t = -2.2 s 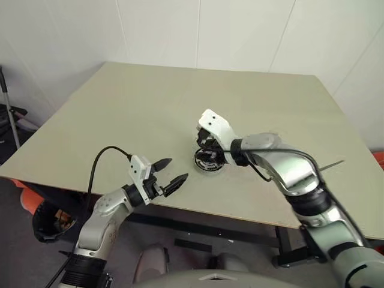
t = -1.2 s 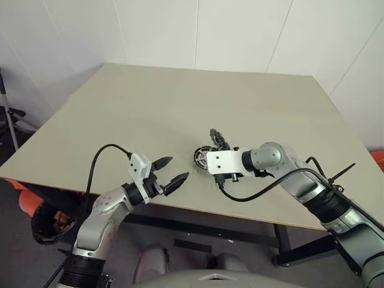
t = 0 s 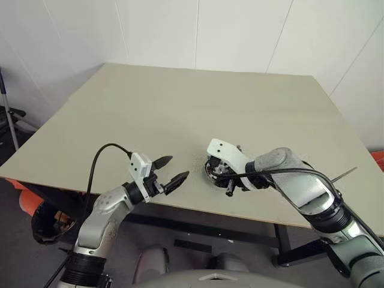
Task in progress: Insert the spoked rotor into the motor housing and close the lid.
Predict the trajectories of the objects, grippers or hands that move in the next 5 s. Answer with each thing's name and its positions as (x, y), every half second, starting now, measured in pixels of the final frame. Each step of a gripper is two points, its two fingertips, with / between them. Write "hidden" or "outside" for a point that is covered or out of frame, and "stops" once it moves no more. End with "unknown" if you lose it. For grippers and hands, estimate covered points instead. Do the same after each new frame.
right gripper: (212, 181)/(219, 154) (200, 175)/(203, 154) (178, 143)/(184, 130) (210, 149)/(214, 141) (242, 160)/(247, 155) (232, 162)/(236, 158) (222, 165)/(225, 162) (214, 167)/(216, 164) (213, 168)/(217, 162) (207, 176)/(220, 157) (209, 176)/(219, 158)

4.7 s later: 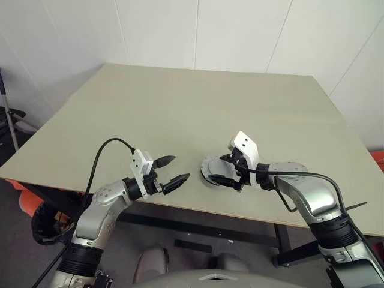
left gripper: (176, 157)/(190, 174) (176, 155)/(191, 173) (175, 158)/(190, 175) (174, 156)/(189, 174) (175, 155)/(190, 172) (179, 151)/(193, 169) (194, 147)/(206, 166) (202, 148)/(208, 160) (208, 157)/(212, 164) (213, 165)/(215, 167) (214, 166)/(216, 168)
right gripper: (208, 176)/(220, 158) (209, 176)/(219, 158) (208, 175)/(217, 158) (208, 175)/(218, 158) (209, 175)/(218, 159) (210, 176)/(219, 159) (209, 178)/(218, 161) (209, 178)/(218, 161) (209, 178)/(218, 161) (209, 178)/(218, 161) (216, 175)/(227, 158)

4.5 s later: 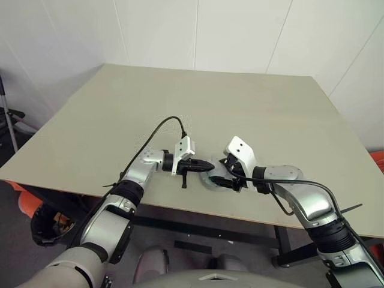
right gripper: (209, 178)/(218, 161) (216, 175)/(227, 158) (223, 172)/(236, 156) (235, 166)/(251, 151) (230, 175)/(244, 173) (231, 170)/(235, 173) (229, 170)/(233, 175) (225, 174)/(230, 180) (218, 175)/(226, 187) (219, 177)/(225, 188) (220, 178)/(226, 187)

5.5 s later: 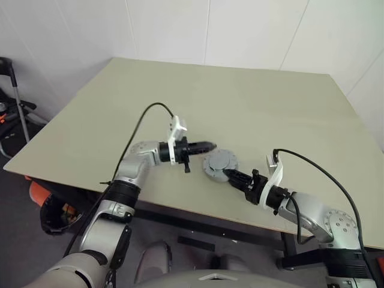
round grey motor housing with lid: (220, 166) (211, 139) (203, 139) (196, 140) (194, 141) (192, 143) (191, 146) (177, 141) (147, 136) (139, 142) (138, 144)
left gripper: (216, 145)/(215, 147) (188, 162)/(186, 164) (190, 151)/(188, 161) (192, 140)/(189, 158) (193, 134)/(188, 153) (191, 135)/(186, 153) (190, 139)/(186, 156) (177, 133)/(174, 150) (146, 127)/(146, 142) (139, 131)/(141, 146) (139, 131)/(141, 150)
right gripper: (223, 170)/(229, 181) (212, 146)/(218, 157) (206, 147)/(211, 157) (199, 148)/(205, 158) (196, 149)/(202, 159) (194, 148)/(201, 161) (198, 149)/(206, 163) (208, 145)/(216, 161) stops

